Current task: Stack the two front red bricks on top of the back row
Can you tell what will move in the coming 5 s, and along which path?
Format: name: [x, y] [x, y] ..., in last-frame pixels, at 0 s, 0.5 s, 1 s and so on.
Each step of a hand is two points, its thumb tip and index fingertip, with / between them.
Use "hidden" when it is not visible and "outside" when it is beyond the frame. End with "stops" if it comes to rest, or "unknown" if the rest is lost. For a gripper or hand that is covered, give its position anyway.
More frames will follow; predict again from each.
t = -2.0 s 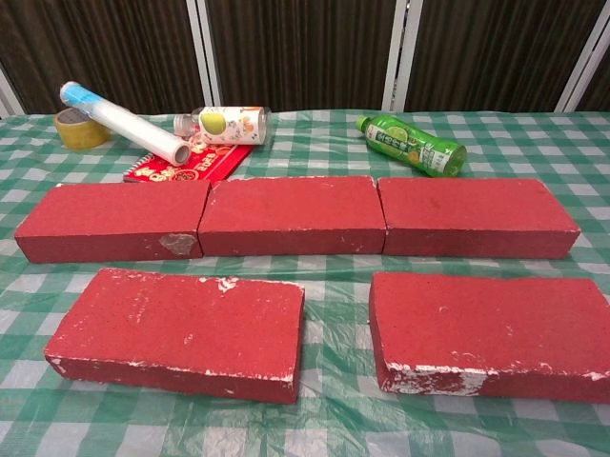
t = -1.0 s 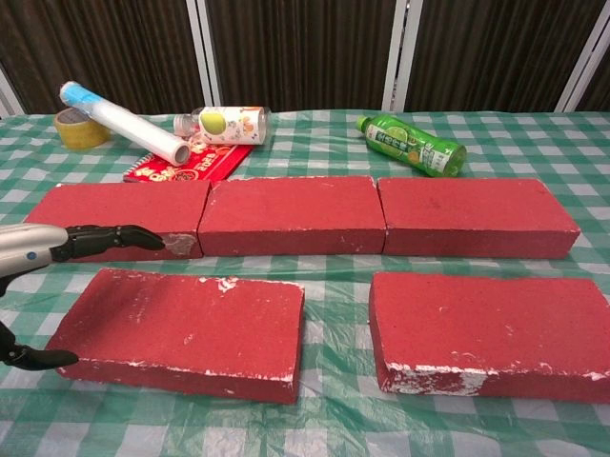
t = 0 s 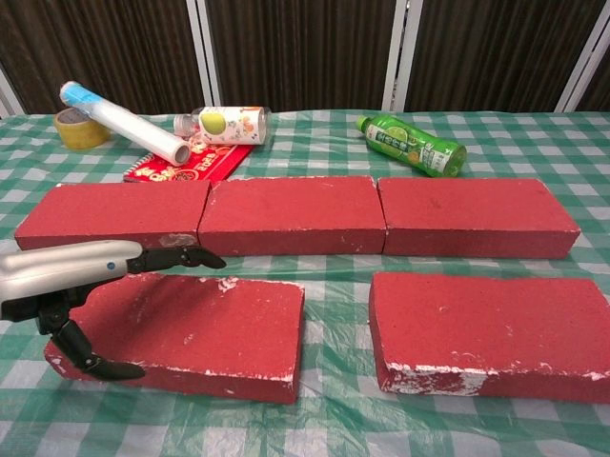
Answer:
red brick with small white chips: [181, 334] [181, 335] [178, 325] [167, 273] [157, 200] [166, 160] [185, 178] [188, 183] [191, 184] [193, 187] [195, 190]
left robot hand: [145, 372]/[226, 265] [149, 377]/[228, 274] [147, 367]/[224, 266] [139, 313]/[210, 208] [133, 232]/[191, 134] [147, 182]/[196, 101] [166, 199]/[220, 124] [170, 202]/[221, 131] [173, 204]/[224, 133] [174, 207]/[226, 136] [176, 210]/[227, 141]

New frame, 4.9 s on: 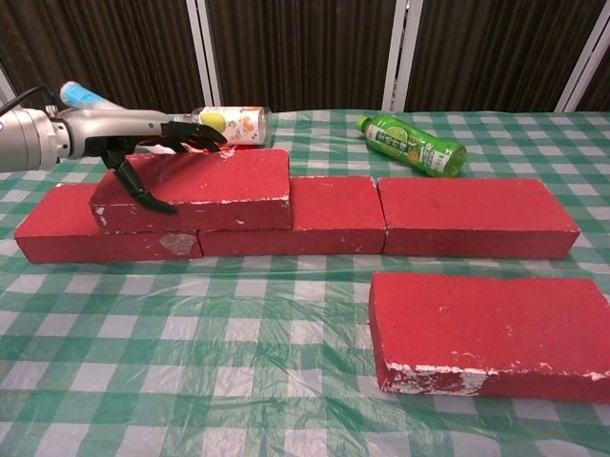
red brick with large white patch: [501, 336] [501, 336] [501, 336] [501, 336] [501, 336] [500, 338] [501, 326] [466, 177] [439, 142] [419, 163] [401, 176]
left robot hand: [176, 210]/[227, 141] [176, 207]/[227, 142] [174, 201]/[227, 133] [62, 206]/[116, 117] outside outside outside outside outside outside outside
right robot hand: outside outside outside [608, 343]/[558, 226] [566, 372]/[510, 250] [527, 391]/[470, 272] [519, 376]/[465, 263] [478, 219]/[443, 119] [448, 171]/[421, 95] [428, 189]/[397, 121] [410, 202]/[378, 135]

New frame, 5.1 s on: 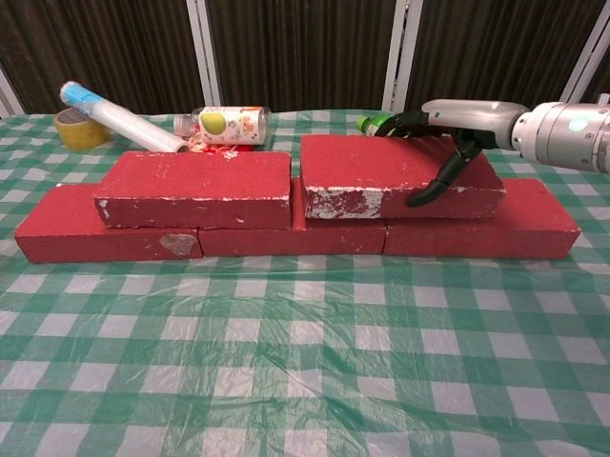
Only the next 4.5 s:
red brick with large white patch: [397, 177] [391, 182] [390, 186] [392, 189] [392, 189] [392, 189] [392, 189] [388, 189] [382, 189] [382, 189]
right robot hand: [406, 203]/[375, 136] [398, 208]/[367, 139] [396, 211]/[365, 136] [398, 215]/[366, 141] [418, 207]/[385, 129] [497, 184]/[464, 95] [516, 221]/[476, 134] [510, 239]/[470, 154] [513, 232]/[476, 146] [536, 218]/[496, 129]

